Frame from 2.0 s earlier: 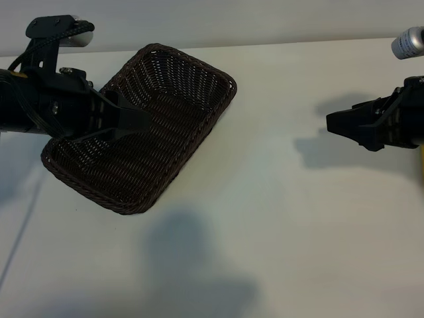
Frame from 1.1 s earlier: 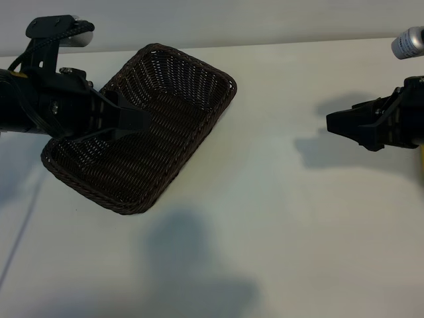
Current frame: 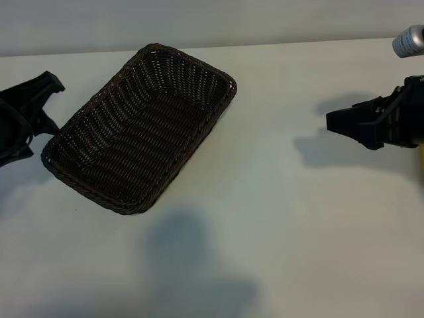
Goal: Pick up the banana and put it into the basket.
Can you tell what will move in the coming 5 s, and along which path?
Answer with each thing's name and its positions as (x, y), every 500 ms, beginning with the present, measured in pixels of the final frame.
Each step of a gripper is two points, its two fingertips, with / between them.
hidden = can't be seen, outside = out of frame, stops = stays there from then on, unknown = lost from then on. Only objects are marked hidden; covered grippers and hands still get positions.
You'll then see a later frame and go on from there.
dark brown wicker basket: (140, 129) (140, 129) (141, 129) (141, 129) (142, 128) (143, 127) (147, 123) (152, 113) (183, 89) (194, 115) (221, 123)
robot's left gripper: (30, 145)/(57, 125) (54, 182)/(77, 158) (44, 193)/(65, 169) (55, 196)/(75, 174) (87, 197)/(105, 176) (90, 200)/(107, 181) (95, 192)/(103, 184) (95, 169)/(101, 163) (99, 130)/(107, 125) (99, 122)/(108, 120) (132, 132)/(139, 130)

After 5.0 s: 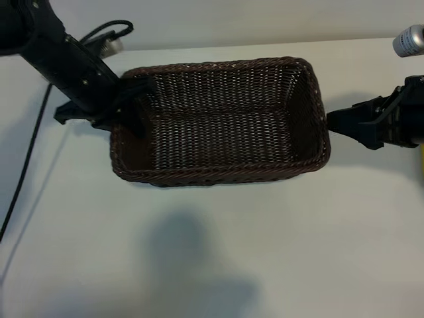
dark brown wicker basket: (221, 123) (234, 130) (242, 136) stops
robot's left gripper: (132, 132)/(139, 130) (159, 141)/(167, 139) (162, 147)/(169, 145) (163, 149)/(170, 147) (157, 155)/(177, 149) (143, 145)/(165, 140) (109, 112)/(134, 110) outside/(23, 118) outside outside outside

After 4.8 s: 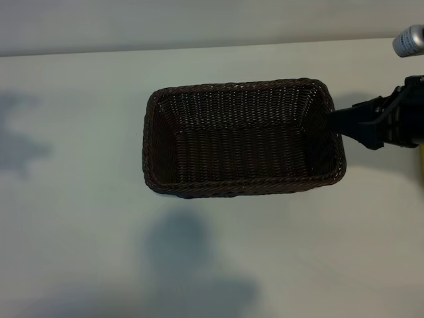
robot's right gripper: (332, 121)/(354, 114) (332, 121)/(354, 114) (332, 121)/(354, 114) (334, 118)/(357, 112) (341, 82)/(365, 78) (372, 67)/(401, 63) (419, 101)/outside (421, 117)/outside (415, 125)/outside (414, 133)/outside (410, 143)/outside

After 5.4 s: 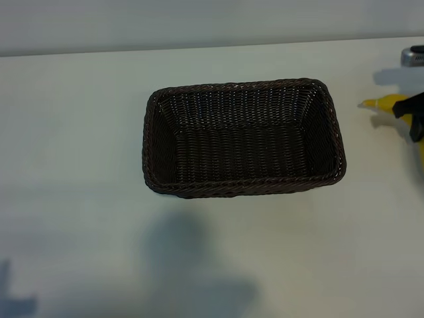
yellow banana: (419, 127) (421, 88) (374, 82) (297, 96) (242, 98) (234, 107) (241, 128) (249, 149) (250, 153) stops
robot's right gripper: (416, 138)/outside outside (372, 94)/(394, 87) (298, 108)/(317, 96) (236, 104)/(242, 80) (235, 121)/(238, 99) (238, 136)/(243, 116) (244, 145)/(252, 119) (242, 124)/(253, 95) (294, 74)/(316, 54) (373, 61)/(404, 62)

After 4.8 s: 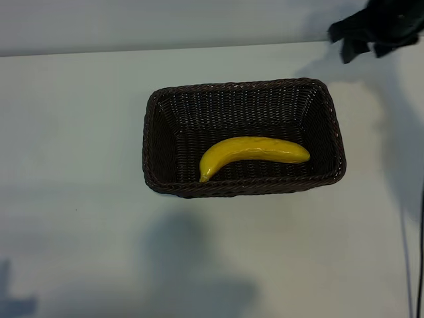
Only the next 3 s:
robot's right gripper: (345, 57)/(373, 53) (396, 81)/outside outside outside outside outside outside

